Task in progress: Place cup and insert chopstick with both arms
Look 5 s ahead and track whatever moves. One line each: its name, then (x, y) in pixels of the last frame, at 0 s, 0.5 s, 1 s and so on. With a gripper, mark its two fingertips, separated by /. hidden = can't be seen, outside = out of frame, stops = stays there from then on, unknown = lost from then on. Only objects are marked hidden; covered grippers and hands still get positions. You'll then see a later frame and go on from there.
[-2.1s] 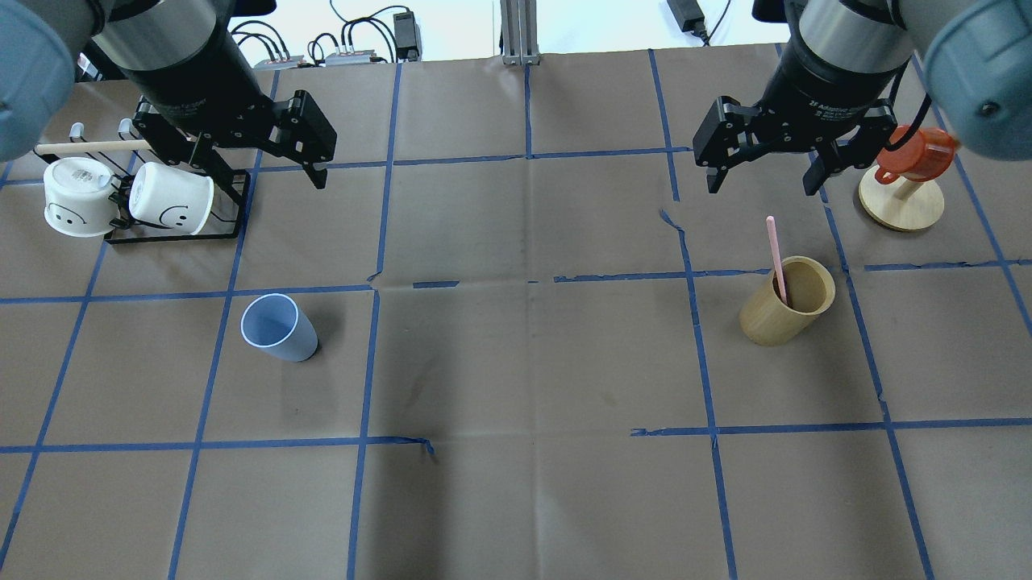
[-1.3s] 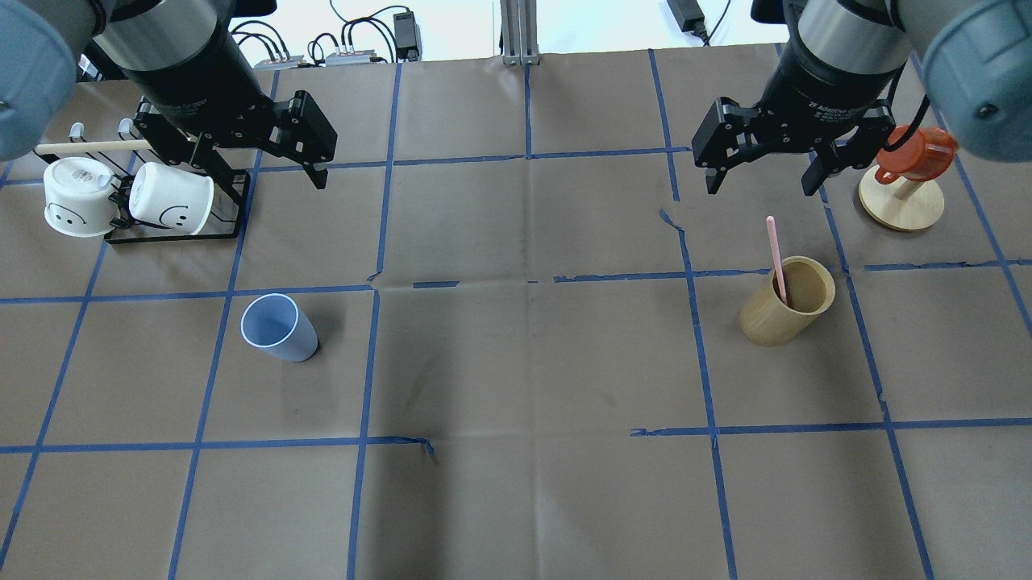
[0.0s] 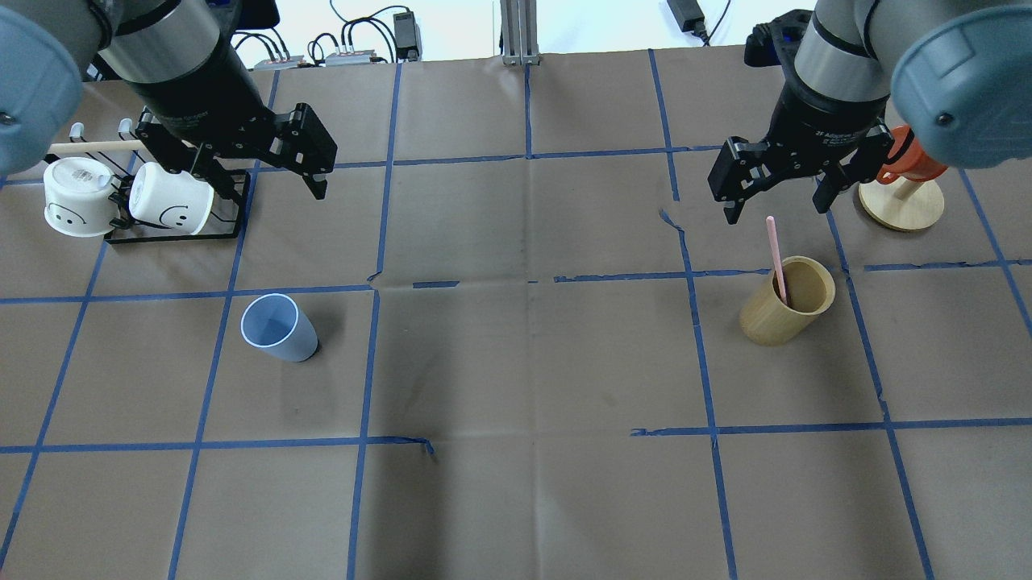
light blue cup: (279, 327) (279, 327) (279, 327) (279, 327) (279, 327) (279, 327) (277, 328) (274, 329) (289, 319) (341, 282) (410, 262)
pink chopstick: (779, 271) (779, 271) (779, 271) (779, 271) (779, 271) (779, 271) (775, 272) (772, 273) (772, 266) (780, 242) (764, 198)
robot's left gripper: (235, 193)/(320, 192) (188, 201)/(274, 195) (132, 254)/(211, 245) (166, 278)/(236, 272) (179, 315)/(243, 307) (194, 331)/(256, 322) (209, 337)/(265, 329) (231, 338)/(255, 334) (242, 325)/(245, 324) (289, 287)/(292, 287) (391, 260)/(394, 259)
robot's right gripper: (733, 216)/(815, 207) (740, 219)/(821, 210) (750, 229)/(827, 215) (739, 219)/(809, 205) (733, 220)/(803, 209) (739, 230)/(812, 221) (743, 229)/(802, 222) (763, 231)/(778, 229) (768, 226)/(775, 225) (776, 201)/(783, 200) (784, 130)/(792, 129)

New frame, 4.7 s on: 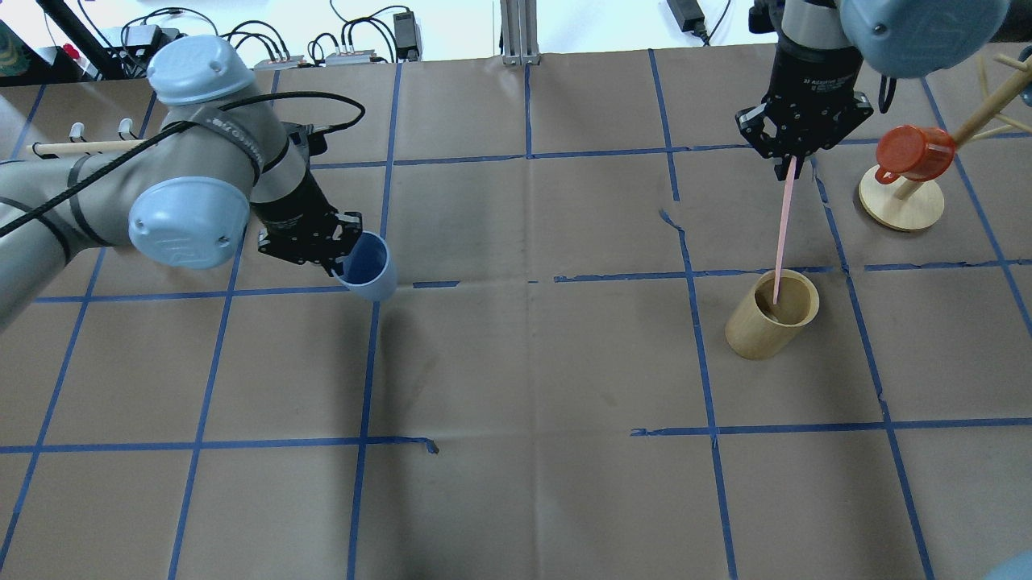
light blue cup: (364, 266) (447, 259) (516, 255) stops
pink chopstick: (784, 230) (747, 170) (709, 124) (674, 124) (639, 125) (604, 130) (575, 142) (561, 171) (548, 178) (545, 193) (548, 219)
robot's left gripper: (332, 271)/(336, 271) (436, 252)/(439, 251) (489, 261)/(492, 260) (492, 267)/(502, 265) (455, 219)/(513, 206) (380, 165)/(453, 158) (297, 183)/(376, 181) (250, 214)/(333, 212) (242, 209)/(326, 207) stops
robot's right gripper: (782, 175)/(790, 174) (772, 88)/(780, 88) (723, 59)/(731, 59) (688, 63)/(696, 63) (657, 60)/(665, 62) (624, 71)/(631, 72) (591, 86)/(598, 87) (583, 125)/(589, 126) (569, 129)/(575, 130) (566, 142)/(572, 143) (570, 172)/(576, 173)

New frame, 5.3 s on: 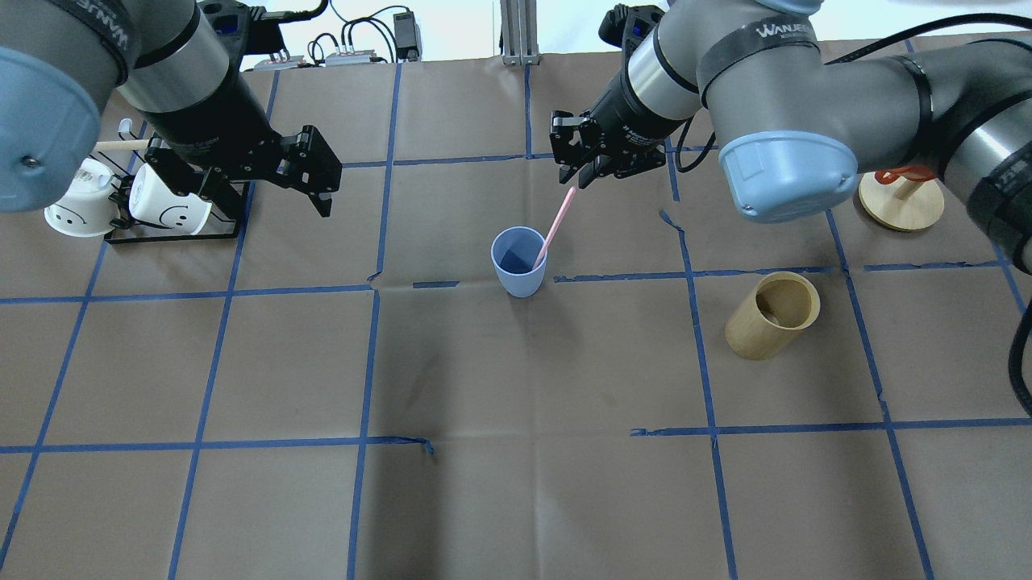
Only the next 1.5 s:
robot's right gripper: (567, 177)/(578, 179) (551, 164)/(602, 176) (602, 173)/(674, 176) (683, 211)/(767, 207)

